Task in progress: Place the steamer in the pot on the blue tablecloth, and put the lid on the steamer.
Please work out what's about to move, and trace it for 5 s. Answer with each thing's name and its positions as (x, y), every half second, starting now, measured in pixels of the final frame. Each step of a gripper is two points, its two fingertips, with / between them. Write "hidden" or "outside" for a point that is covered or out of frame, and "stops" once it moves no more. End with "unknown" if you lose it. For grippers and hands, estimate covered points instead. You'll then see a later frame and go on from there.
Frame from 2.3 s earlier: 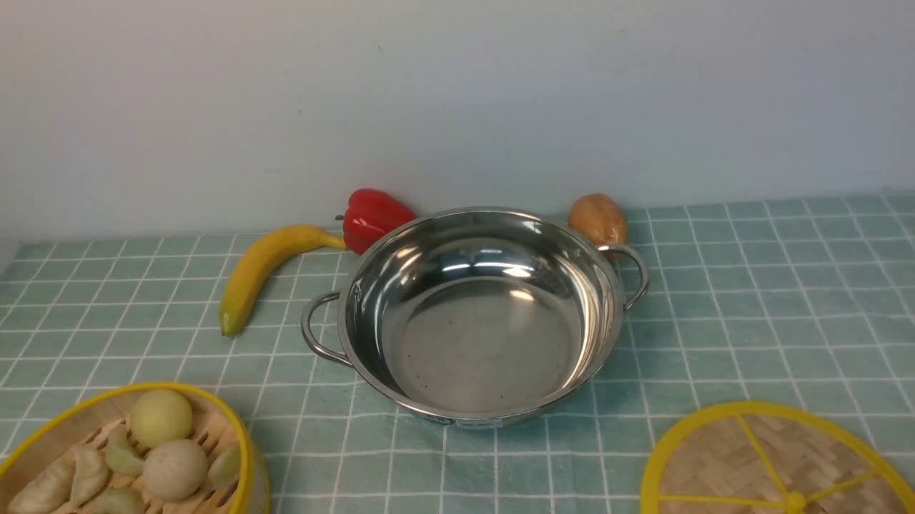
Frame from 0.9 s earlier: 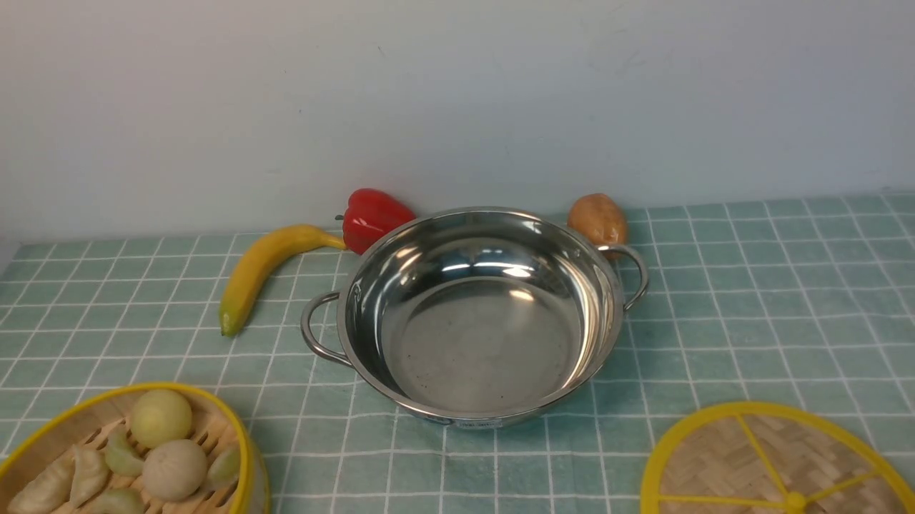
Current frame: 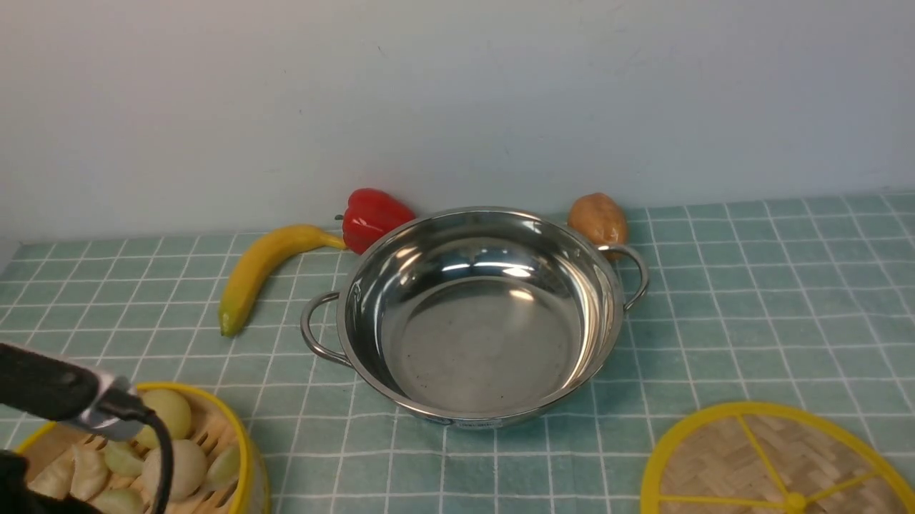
yellow-rimmed bamboo steamer with buns and dumplings: (129, 474) (129, 474) (129, 474) (129, 474) (108, 427) (277, 276) (426, 240) (469, 288) (478, 310) stops
robot's left gripper: outside outside outside outside (185, 492)/(191, 494) (285, 300)/(290, 304) (468, 313)/(470, 319) (492, 362)/(494, 367) (495, 375)/(496, 381) (484, 329)/(499, 374) (382, 48)/(400, 64)

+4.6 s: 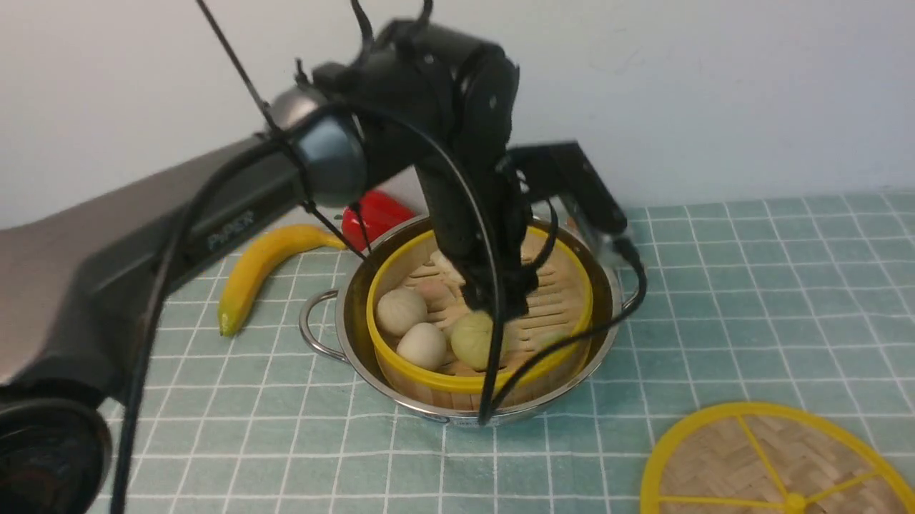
robot's left gripper: (481, 268)/(502, 317) (367, 17)/(370, 19) outside (68, 17)/(73, 18) outside outside stops
robot's right gripper: outside outside outside outside outside outside outside outside outside outside (814, 513)/(834, 489)

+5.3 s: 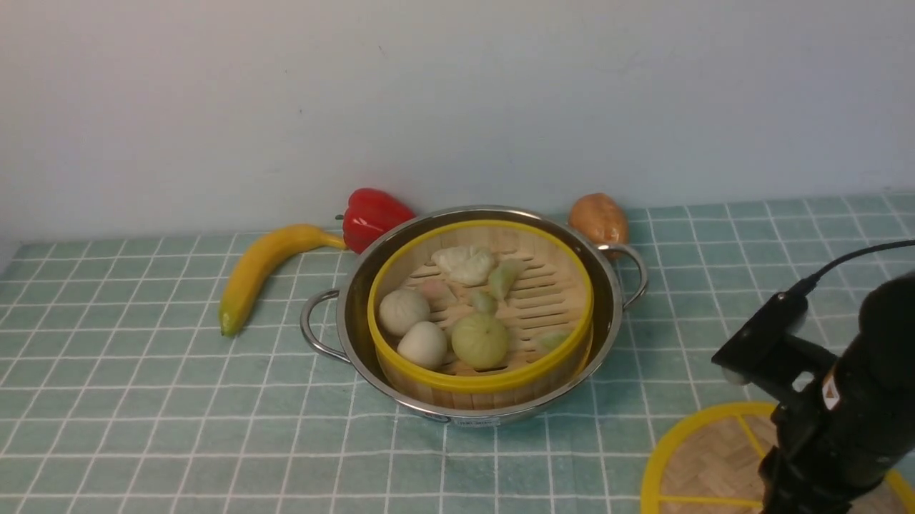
woven bamboo lid with yellow rim: (785, 495) (782, 471) (716, 338) (556, 235) (491, 249) (490, 256) (494, 269) (490, 278) (480, 273) (479, 285) (477, 294)
robot's right gripper: (780, 506)/(801, 485) (790, 509)/(804, 496) (785, 326)/(804, 316) (548, 236)/(561, 223) (505, 247)/(516, 235) (505, 239)/(516, 227) (504, 245)/(514, 233) (499, 256)/(508, 243) (485, 252)/(493, 237) (480, 259)/(487, 245) (475, 267)/(484, 250)

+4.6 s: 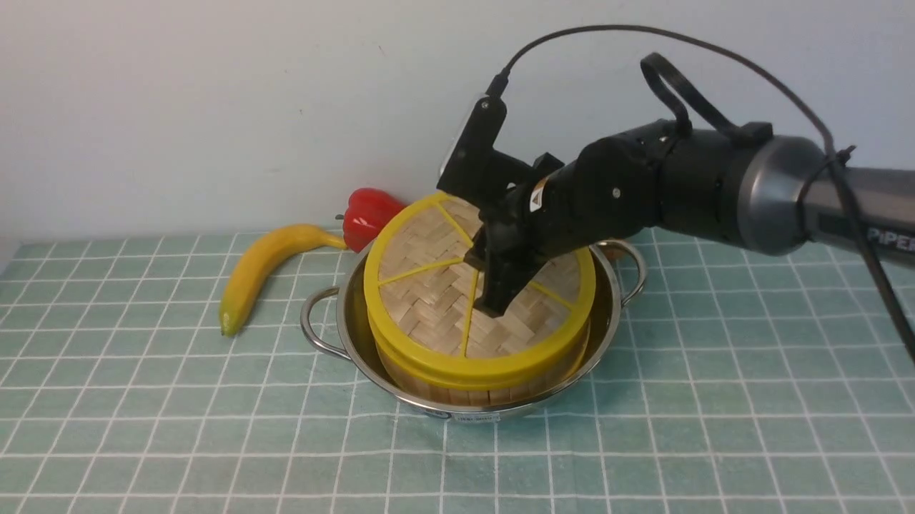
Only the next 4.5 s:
robot's right gripper: (479, 261)/(486, 247) (473, 273)/(487, 245) (472, 239)/(500, 186) (527, 53)/(527, 53) (555, 91)/(557, 90) outside outside outside stops

